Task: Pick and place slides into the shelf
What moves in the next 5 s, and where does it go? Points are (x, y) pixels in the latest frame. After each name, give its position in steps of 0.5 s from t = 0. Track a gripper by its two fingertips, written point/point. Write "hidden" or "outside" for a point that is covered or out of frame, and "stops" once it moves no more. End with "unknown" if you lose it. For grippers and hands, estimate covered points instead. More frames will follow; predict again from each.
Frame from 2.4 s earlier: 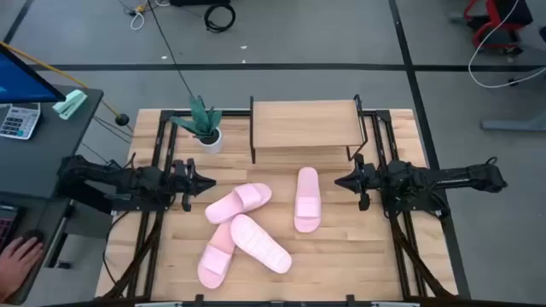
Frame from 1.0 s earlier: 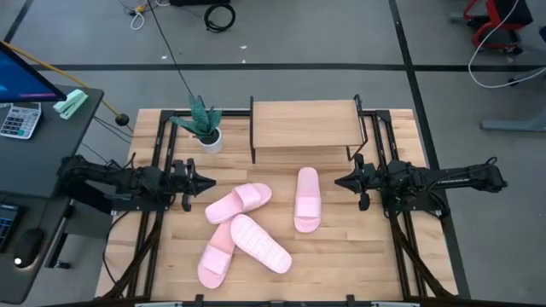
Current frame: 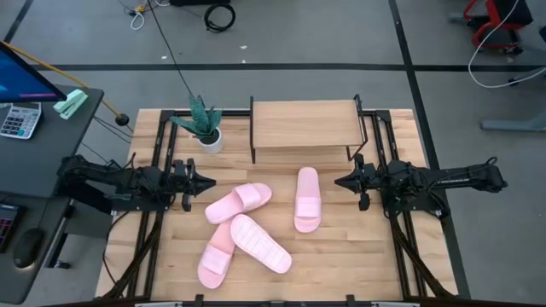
robot's right gripper: (334, 183)/(334, 182) (334, 183)/(334, 182) (334, 183)/(334, 182) (334, 183)/(334, 182) (335, 179)/(335, 179) (332, 168)/(332, 167) (312, 181)/(312, 180) (315, 214)/(314, 211) (305, 227)/(304, 215) (303, 227)/(304, 212) (305, 245)/(305, 230)

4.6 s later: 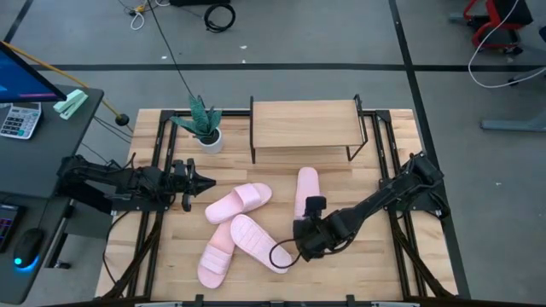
pink slide sandal: (308, 200) (308, 200) (308, 200) (310, 196) (318, 194) (323, 175) (328, 144) (331, 123) (340, 100) (343, 87) (345, 101)
robot's left gripper: (216, 182)/(216, 184) (216, 182)/(216, 184) (216, 182)/(216, 184) (216, 182)/(216, 184) (216, 182)/(216, 184) (216, 182)/(216, 184) (216, 182)/(216, 184) (216, 182)/(216, 183) (211, 173)/(211, 175) (193, 146)/(193, 150) (217, 137)/(218, 146)
robot's right gripper: (304, 232)/(305, 217) (304, 245)/(305, 230) (302, 236)/(303, 222) (305, 224)/(305, 222) (315, 215)/(315, 213) (334, 210)/(334, 208) (335, 170)/(336, 169) (338, 145)/(338, 143) (340, 124)/(340, 122) (346, 108)/(346, 107) (348, 117)/(348, 115)

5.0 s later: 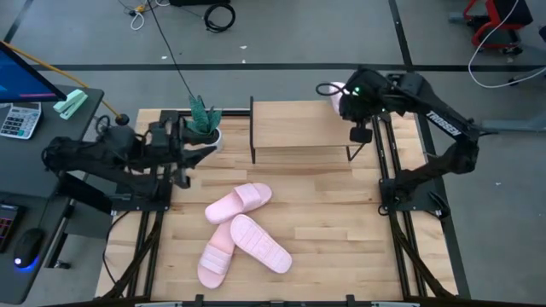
pink slide sandal: (345, 101) (346, 119) (347, 125) stops
robot's left gripper: (217, 137)/(218, 146) (232, 129)/(234, 140) (232, 124)/(234, 134) (232, 124)/(234, 134) (232, 124)/(234, 135) (235, 149)/(236, 157) (216, 183)/(218, 188) (218, 208)/(219, 210) (229, 225)/(233, 229) (219, 229)/(231, 236) (231, 220)/(240, 228)
robot's right gripper: (348, 117)/(348, 115) (349, 141)/(349, 140) (348, 154)/(348, 151) (348, 158)/(349, 150) (351, 149)/(353, 137) (346, 172)/(348, 162) (329, 210)/(332, 202) (329, 233)/(332, 226) (339, 245)/(341, 237) (350, 253)/(351, 244) (349, 247)/(350, 238)

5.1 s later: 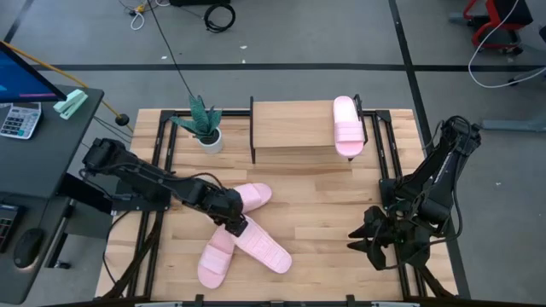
pink slide sandal: (260, 244) (268, 249) (269, 251) (281, 245) (294, 239) (303, 222) (302, 170) (308, 131) (316, 113) (312, 103) (318, 108)
pink slide sandal: (239, 202) (239, 202) (239, 202) (232, 203) (225, 203) (219, 204) stops
robot's left gripper: (232, 223)/(241, 230) (240, 230)/(247, 236) (237, 230)/(244, 236) (246, 236)/(254, 242) (265, 233)/(266, 234) (278, 203)/(278, 203) (270, 144)/(271, 146) (288, 123)/(288, 125) (309, 114)/(309, 115) (309, 102)/(310, 102) (317, 106)/(317, 106)

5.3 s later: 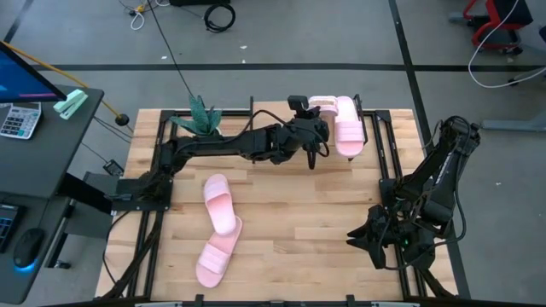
pink slide sandal: (322, 111) (323, 108) (324, 106) (327, 107) (338, 123) (331, 153) (294, 204) (286, 215) stops
robot's left gripper: (319, 105)/(319, 106) (319, 98)/(320, 99) (321, 95)/(321, 95) (322, 89)/(322, 89) (326, 85)/(326, 85) (326, 95)/(326, 95) (320, 120)/(321, 122) (311, 183)/(312, 185) (301, 227)/(303, 230) (303, 242)/(306, 253) (301, 245)/(305, 258)

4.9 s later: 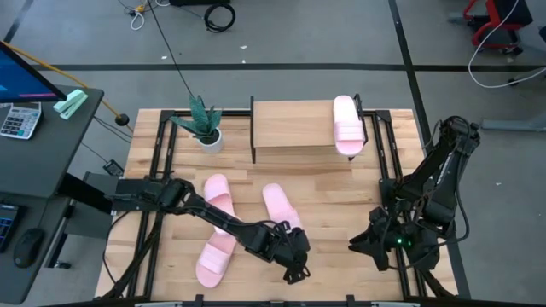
pink slide sandal: (285, 216) (285, 216) (285, 216) (285, 216) (285, 216) (285, 216) (283, 212) (289, 204) (306, 187) (313, 157) (320, 126)
robot's left gripper: (300, 247)/(304, 260) (309, 248)/(314, 261) (284, 215)/(290, 225) (263, 197)/(270, 206) (264, 195)/(270, 203) (265, 195)/(270, 202) (267, 196)/(272, 202) (266, 194)/(271, 200) (265, 193)/(270, 199) (264, 189)/(269, 194) (248, 151)/(252, 156)
robot's right gripper: (349, 248)/(350, 242) (357, 258)/(357, 250) (334, 265)/(331, 253) (310, 251)/(306, 236) (305, 250)/(300, 239) (302, 248)/(298, 237) (296, 236)/(293, 227) (300, 225)/(299, 223) (324, 200)/(324, 198) (334, 144)/(335, 142) (333, 124)/(334, 122)

